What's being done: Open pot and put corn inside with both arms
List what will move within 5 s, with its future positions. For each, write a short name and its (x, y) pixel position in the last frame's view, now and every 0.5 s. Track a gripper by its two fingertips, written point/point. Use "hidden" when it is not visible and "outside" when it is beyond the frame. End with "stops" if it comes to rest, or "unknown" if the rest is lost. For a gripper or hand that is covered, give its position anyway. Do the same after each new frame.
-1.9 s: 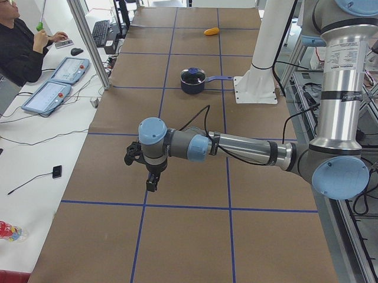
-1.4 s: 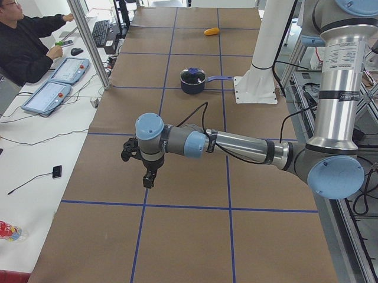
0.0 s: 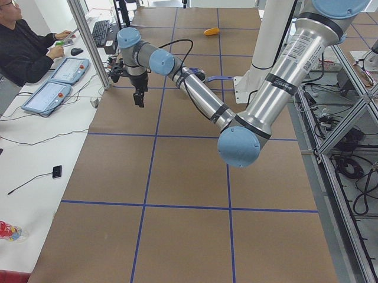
robot's left gripper: (143, 106)/(146, 92) (153, 92)/(156, 80) (157, 80)/(159, 68) (163, 71)/(164, 61) (168, 68)/(169, 58) stops
robot's right gripper: (186, 8)/(185, 3) (192, 10)/(190, 6) (200, 18)/(197, 13) (208, 24)/(204, 19) (214, 27)/(209, 23) (216, 29)/(211, 25) (218, 30)/(213, 26) (219, 31)/(214, 27) (219, 33)/(214, 30) stops

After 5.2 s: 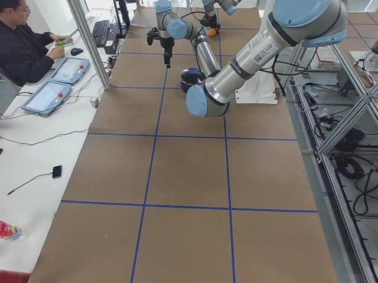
robot's left gripper: (169, 68)/(171, 58) (169, 68)/(171, 58) (172, 66)/(174, 56) (183, 67)/(185, 58) (191, 70)/(194, 62) (194, 73)/(197, 64) (193, 74)/(196, 65) (192, 76)/(195, 67) stops
robot's right gripper: (219, 33)/(216, 31) (219, 33)/(216, 31) (217, 32)/(214, 30) (211, 30)/(208, 28) (206, 27)/(203, 26) (201, 28)/(199, 26) stops

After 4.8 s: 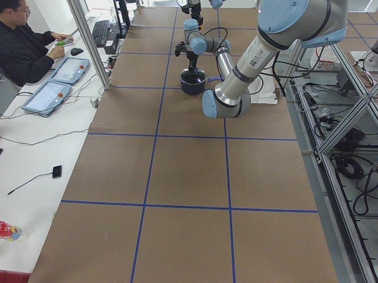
glass pot lid with blue knob: (193, 75) (186, 79) (179, 83) (173, 91) (168, 102) (167, 117) (172, 138) (176, 149) (179, 155) stops
yellow corn cob: hidden hidden hidden hidden hidden (192, 68) (192, 78) (193, 81) stops
robot's left gripper: (193, 76)/(195, 71) (191, 74)/(193, 68) (180, 81)/(183, 74) (170, 92)/(174, 86) (165, 107)/(170, 100) (163, 122)/(169, 114) (170, 140)/(175, 132) (176, 153)/(181, 145) (177, 157)/(183, 148) (177, 156)/(183, 147) (172, 153)/(180, 139)
robot's right gripper: (201, 30)/(198, 28) (198, 32)/(195, 31) (197, 47)/(195, 45) (198, 59)/(196, 57) (199, 68)/(197, 65) (201, 68)/(196, 63) (200, 66)/(195, 60) (199, 64)/(193, 59) stops

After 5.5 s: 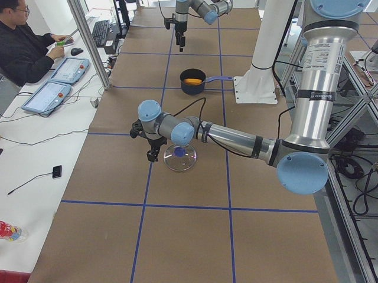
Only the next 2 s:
robot's left gripper: (157, 159)/(165, 144) (152, 180)/(161, 163) (151, 192)/(161, 174) (150, 197)/(160, 178) (150, 198)/(159, 179)
robot's right gripper: (182, 53)/(179, 46) (178, 37)/(176, 30) (180, 24)/(179, 17) (185, 9)/(185, 3) (190, 9)/(190, 3)

